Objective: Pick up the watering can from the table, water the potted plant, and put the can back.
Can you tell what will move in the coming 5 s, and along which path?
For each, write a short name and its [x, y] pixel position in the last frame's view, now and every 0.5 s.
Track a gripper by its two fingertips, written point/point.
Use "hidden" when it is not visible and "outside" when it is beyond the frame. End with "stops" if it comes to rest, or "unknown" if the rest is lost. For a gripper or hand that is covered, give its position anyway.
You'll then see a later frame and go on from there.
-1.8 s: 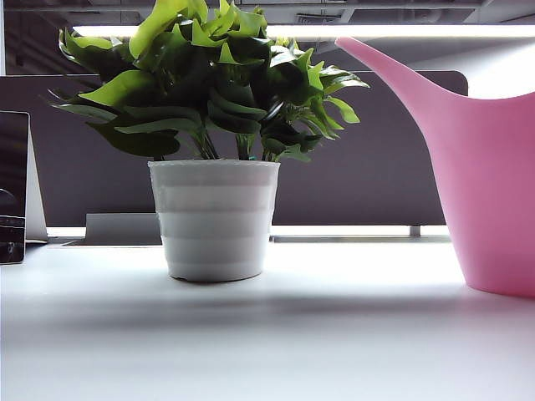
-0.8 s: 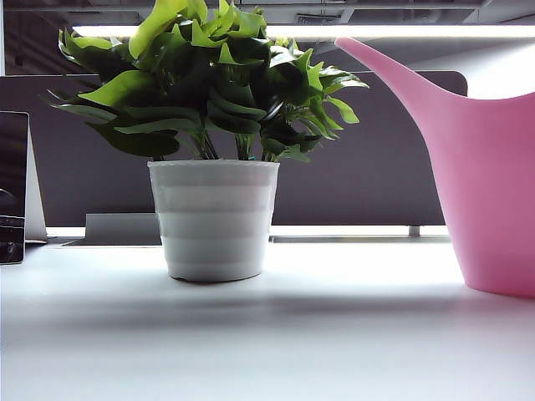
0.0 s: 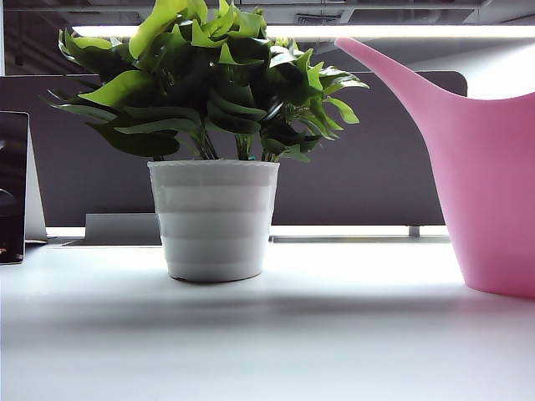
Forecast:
robot's left gripper: [13, 143]/[13, 143] [50, 134]/[50, 134] stops

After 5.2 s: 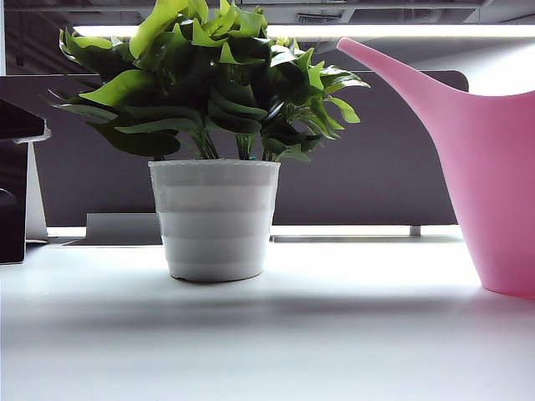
pink watering can: [494, 168] [500, 135] [509, 65] [515, 32] [513, 20] [519, 11] [521, 6] [529, 3] hidden hidden hidden
robot's left gripper: [50, 133]/[50, 133] [50, 133]/[50, 133] [44, 135]/[44, 135] [22, 141]/[22, 141] [22, 141]/[22, 141] [22, 140]/[22, 140] [20, 126]/[20, 126] outside outside stops

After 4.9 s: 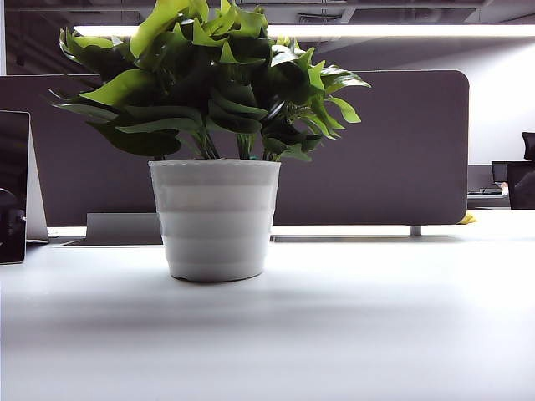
pink watering can: hidden hidden [281, 3] [278, 2] [279, 3] [271, 4] [270, 5] [273, 5] hidden hidden hidden

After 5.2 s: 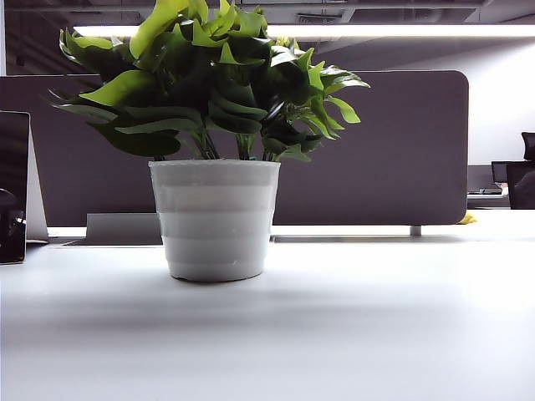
pink watering can: hidden [522, 10] [517, 39] [507, 98] [504, 132] [501, 146] [500, 158] [498, 162] [495, 162] stops

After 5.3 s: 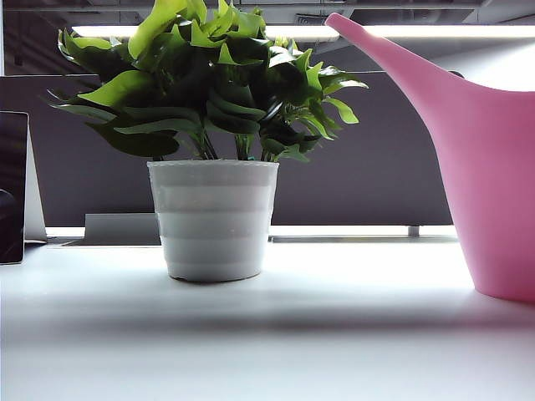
robot's right gripper: outside outside outside outside outside outside outside outside [521, 25]/[522, 27] [533, 48]/[533, 48] outside

